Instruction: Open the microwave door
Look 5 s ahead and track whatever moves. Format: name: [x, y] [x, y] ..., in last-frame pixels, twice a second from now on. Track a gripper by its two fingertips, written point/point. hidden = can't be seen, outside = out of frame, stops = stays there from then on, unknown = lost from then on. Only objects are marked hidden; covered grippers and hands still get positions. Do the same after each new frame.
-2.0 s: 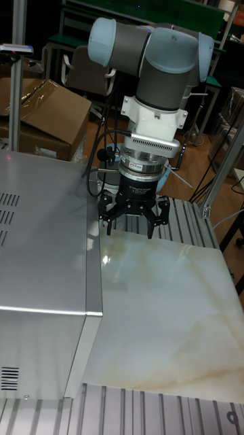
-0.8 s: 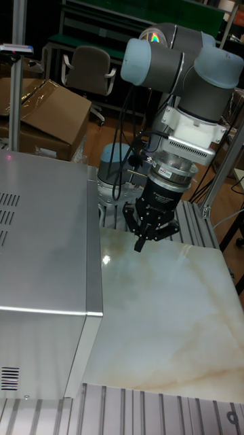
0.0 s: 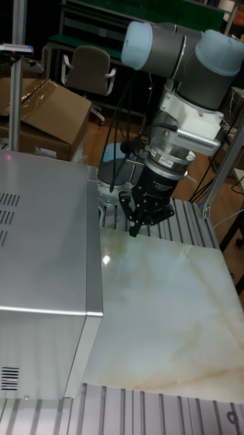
black two-finger gripper: [131, 235]/[135, 236] [125, 225]/[128, 226] [125, 221]/[134, 221] [125, 217]/[140, 216] [121, 219]/[133, 216] [117, 220]/[128, 215] [114, 221]/[123, 214] [111, 221]/[118, 213] [107, 220]/[114, 211] [104, 217]/[110, 208] [102, 215]/[108, 207]

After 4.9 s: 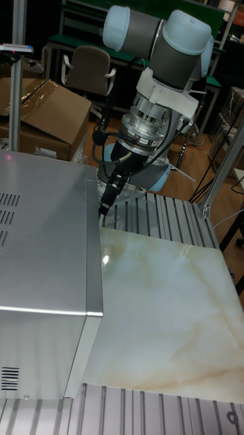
silver microwave door: [91, 289] [91, 289] [91, 289] [91, 289] [91, 289] [91, 289] [91, 289] [91, 289] [93, 291] stops
black two-finger gripper: [102, 214]/[108, 206] [102, 216]/[107, 208] [101, 217]/[106, 209] [101, 218]/[104, 211] [100, 218]/[103, 213] [100, 219]/[102, 214] [100, 218]/[102, 214] [102, 220]/[103, 217] [107, 227]/[109, 223] [111, 231]/[113, 228] [111, 230]/[114, 226]

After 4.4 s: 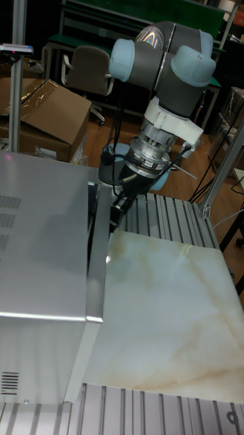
silver microwave door: [95, 292] [95, 292] [95, 292] [95, 292] [98, 292] [100, 292] [101, 292] stops
black two-finger gripper: [111, 232]/[113, 228] [111, 230]/[114, 226] [112, 228]/[116, 224] [115, 228]/[120, 224] [125, 231]/[129, 226] [131, 237]/[136, 229] [137, 237]/[142, 229] [144, 233]/[148, 228] [151, 229]/[154, 226] [155, 228]/[158, 226] [159, 228]/[162, 228]

